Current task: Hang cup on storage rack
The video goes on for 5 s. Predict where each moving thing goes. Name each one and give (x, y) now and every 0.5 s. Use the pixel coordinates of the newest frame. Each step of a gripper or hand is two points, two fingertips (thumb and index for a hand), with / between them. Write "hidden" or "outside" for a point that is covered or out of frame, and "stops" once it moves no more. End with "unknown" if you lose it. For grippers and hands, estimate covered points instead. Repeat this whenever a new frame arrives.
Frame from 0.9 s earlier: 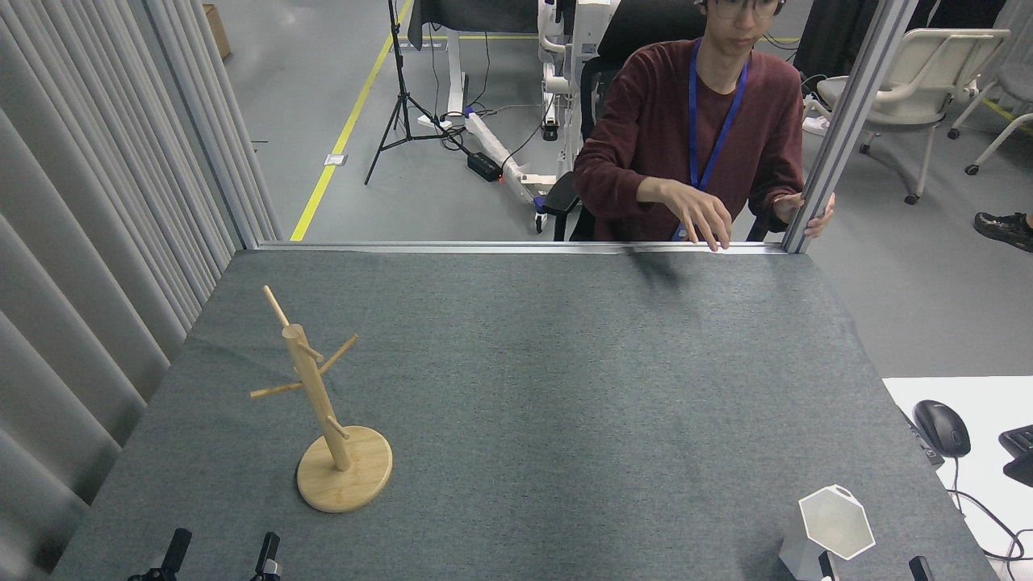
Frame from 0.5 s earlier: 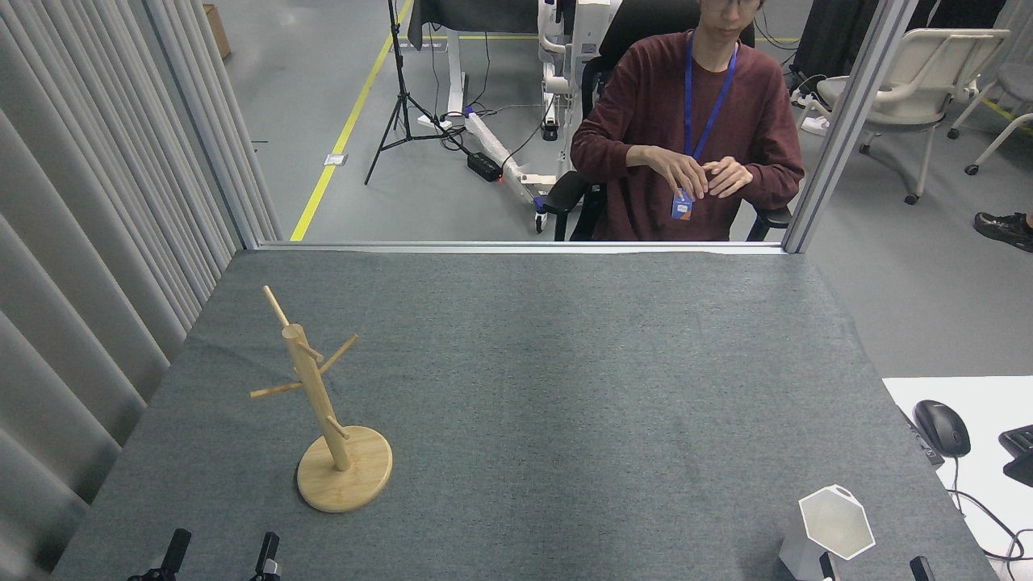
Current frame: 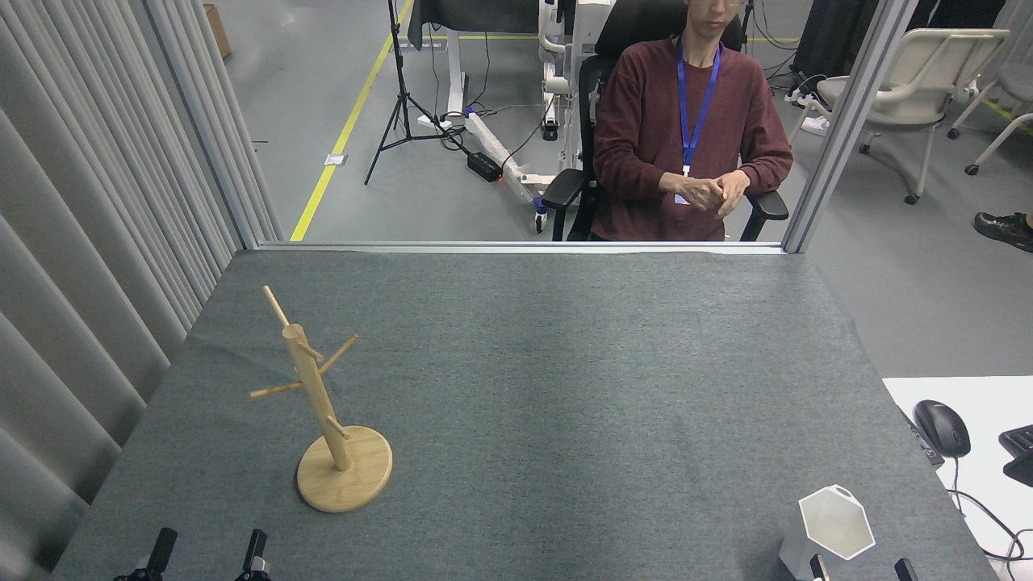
white hexagonal cup: (826, 534) (826, 534) (817, 520) (805, 488) (759, 494) (674, 507) (613, 499) (572, 505) (539, 512) (516, 517) (508, 512)
hand on the left: (715, 184)/(721, 199) (707, 211)/(720, 231) (707, 213)/(721, 232) (710, 213)/(726, 230) stops
hand on the right: (712, 182)/(707, 199) (691, 206)/(683, 227) stops
robot's left gripper: (173, 527)/(256, 526) (160, 527)/(244, 525) (142, 527)/(228, 525) (294, 490)/(354, 537) (466, 501)/(510, 572) (504, 497)/(550, 569) (505, 495)/(551, 567) (503, 493)/(550, 565) (502, 488)/(549, 559) stops
robot's right gripper: (893, 557)/(816, 556) (874, 536)/(801, 536) (827, 510)/(786, 512) (836, 452)/(793, 462) (765, 493)/(726, 515) (671, 496)/(632, 519) (621, 485)/(580, 510) (584, 487)/(543, 515) (548, 495)/(506, 526) (526, 502)/(483, 535) (517, 495)/(475, 528)

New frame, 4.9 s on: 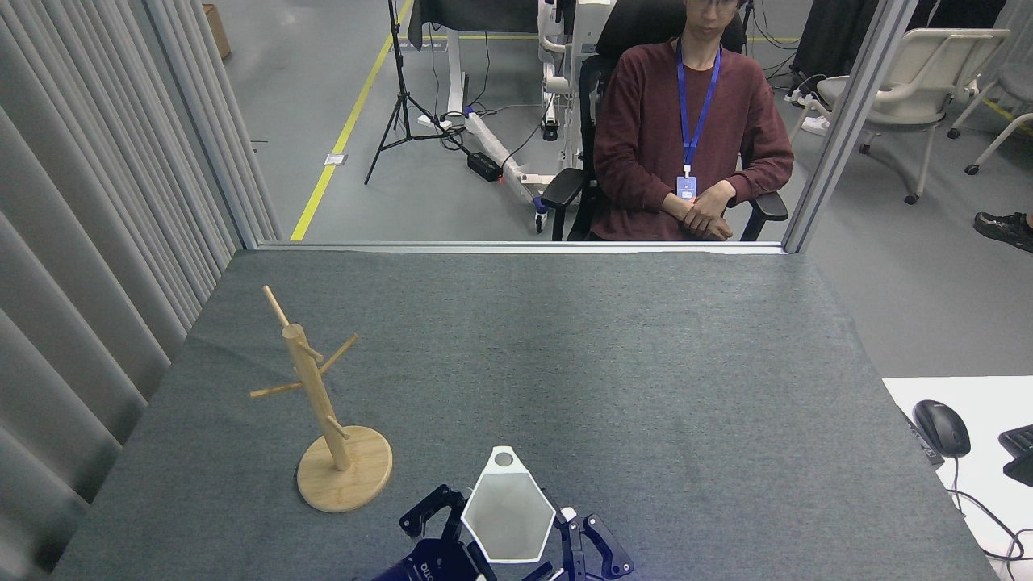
white hexagonal cup: (508, 512) (505, 512) (505, 509) (505, 508) (505, 507) (437, 499) (298, 487) (244, 449) (275, 426) (280, 415) (279, 417)
hand on the left: (713, 215)/(730, 231) (713, 215)/(730, 231) (713, 215)/(730, 231) (713, 215)/(730, 231) (713, 215)/(730, 231) (713, 215)/(730, 231) (697, 229)/(705, 240) outside outside (738, 195)/(751, 213) (738, 190)/(749, 206)
robot's left gripper: (505, 483)/(552, 556) (516, 483)/(552, 537) (533, 491)/(546, 510) (532, 491)/(545, 512) (529, 489)/(543, 510) (515, 492)/(529, 510) (270, 459)/(288, 467) (238, 418)/(256, 426) (289, 405)/(305, 415) (269, 386)/(333, 426) (206, 429)/(277, 461)
robot's right gripper: (519, 495)/(477, 528) (516, 496)/(474, 528) (515, 495)/(473, 527) (538, 491)/(465, 547) (542, 467)/(465, 526) (728, 471)/(657, 483) (759, 543)/(687, 561) stops

